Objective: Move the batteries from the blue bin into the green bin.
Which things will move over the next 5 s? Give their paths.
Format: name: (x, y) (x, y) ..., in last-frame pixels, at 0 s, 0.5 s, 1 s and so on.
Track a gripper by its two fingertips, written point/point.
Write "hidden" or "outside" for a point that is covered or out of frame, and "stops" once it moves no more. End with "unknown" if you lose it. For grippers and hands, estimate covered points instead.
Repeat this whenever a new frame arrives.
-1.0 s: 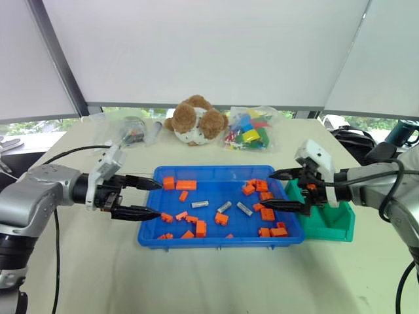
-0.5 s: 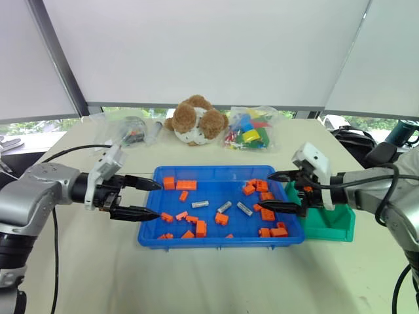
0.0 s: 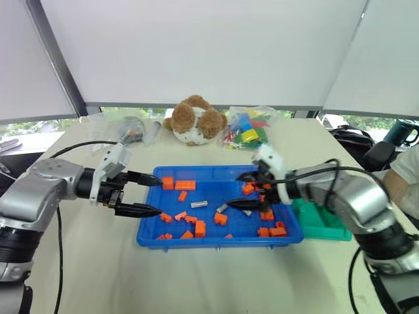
silver battery: (199, 204) (199, 204) (190, 204) (186, 202) (186, 201) (182, 203) (174, 206) (224, 176) (312, 179) (306, 209) hidden
silver battery: (223, 207) hidden (216, 206) (215, 206) (216, 206) (214, 206) (211, 207) (212, 207) (216, 206) (216, 206) (221, 207)
silver battery: (244, 209) (244, 209) (238, 208) (235, 207) (236, 207) (234, 207) (230, 207) (232, 207) (236, 207) (236, 207) (241, 208)
left gripper: (163, 182)/(162, 211) (162, 181)/(162, 210) (163, 182)/(164, 211) (164, 182)/(164, 212) (160, 181)/(161, 210) (154, 181)/(157, 209) (153, 181)/(156, 209) (156, 181)/(160, 209) (166, 183)/(170, 211) stops
right gripper: (236, 179)/(225, 203) (207, 187)/(199, 210) (200, 195)/(197, 203) (210, 194)/(207, 200) (196, 183)/(190, 206) (186, 194)/(182, 213) (181, 203)/(179, 209) (231, 175)/(228, 182) (319, 181)/(316, 186) (312, 170)/(297, 190) (230, 181)/(226, 207)

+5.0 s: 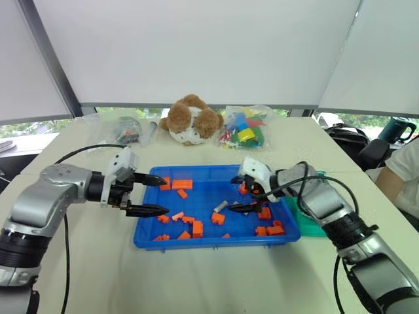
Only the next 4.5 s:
silver battery: (221, 207) (218, 207) (215, 205) (272, 168) (313, 189) (306, 205) hidden hidden (314, 209) (314, 209)
silver battery: (241, 208) (238, 207) (237, 208) (241, 209) (239, 207) (239, 207) (241, 208) (246, 198) (275, 167) (303, 200)
right gripper: (230, 181)/(226, 207) (216, 191)/(219, 217) (211, 202)/(214, 209) (271, 165)/(269, 171) (311, 178)/(306, 188) (285, 168)/(273, 192) (243, 194)/(234, 215) (242, 196)/(240, 204) (273, 163)/(276, 172) (315, 169)/(298, 194)

